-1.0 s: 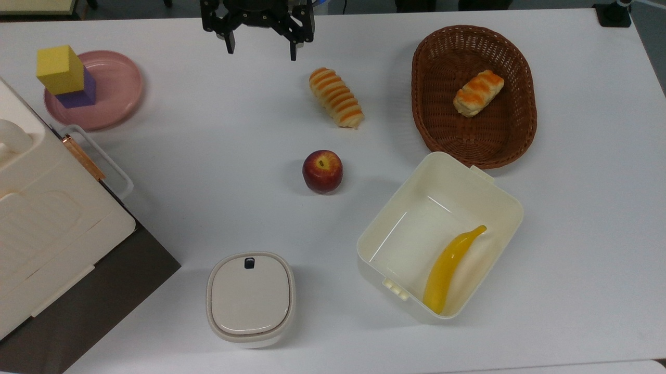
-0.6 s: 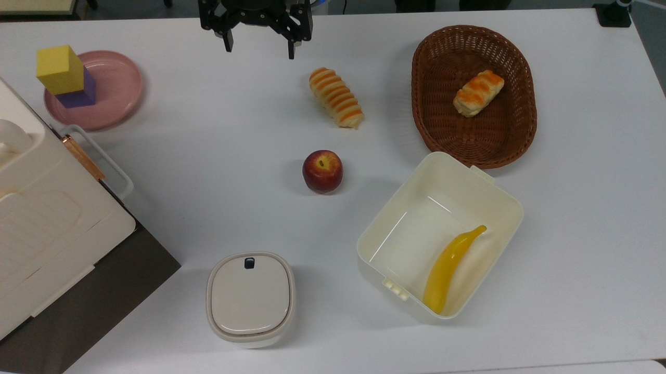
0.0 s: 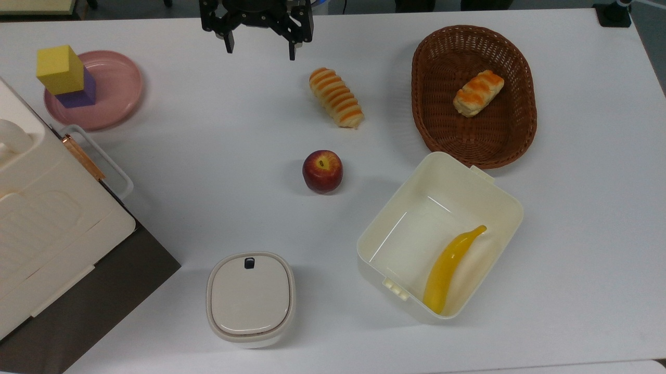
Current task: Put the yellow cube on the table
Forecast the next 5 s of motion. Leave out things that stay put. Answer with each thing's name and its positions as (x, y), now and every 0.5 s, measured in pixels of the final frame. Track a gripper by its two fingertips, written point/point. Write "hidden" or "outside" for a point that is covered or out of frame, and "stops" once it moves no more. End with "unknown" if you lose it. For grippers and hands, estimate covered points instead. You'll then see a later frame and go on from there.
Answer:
gripper: (233, 49)/(290, 55) (235, 50)/(292, 56) (247, 51)/(303, 56) (265, 39)/(317, 39) (277, 42)/(328, 41) (222, 38)/(274, 40) (106, 32)/(159, 35) (33, 43)/(84, 43) (17, 48)/(68, 47) (35, 66)/(80, 64) (45, 71)/(73, 69)

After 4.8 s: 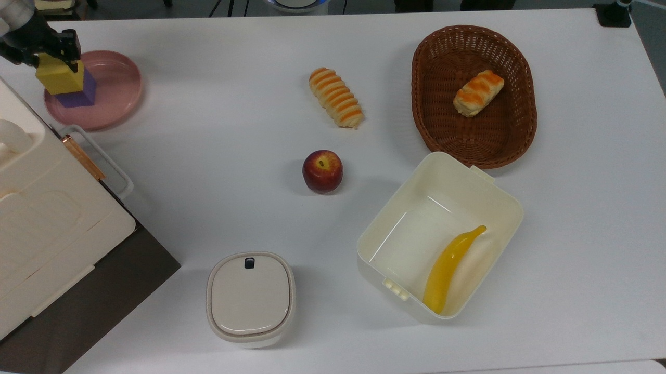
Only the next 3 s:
yellow cube: (59, 70) (60, 74) (109, 100) (182, 127) (241, 148) (264, 155) (265, 154)
gripper: (45, 70)/(74, 68) (45, 73)/(74, 71) (87, 95)/(117, 92) (160, 123)/(189, 122) (229, 137)/(263, 136) (229, 134)/(278, 133) (263, 82)/(318, 85)

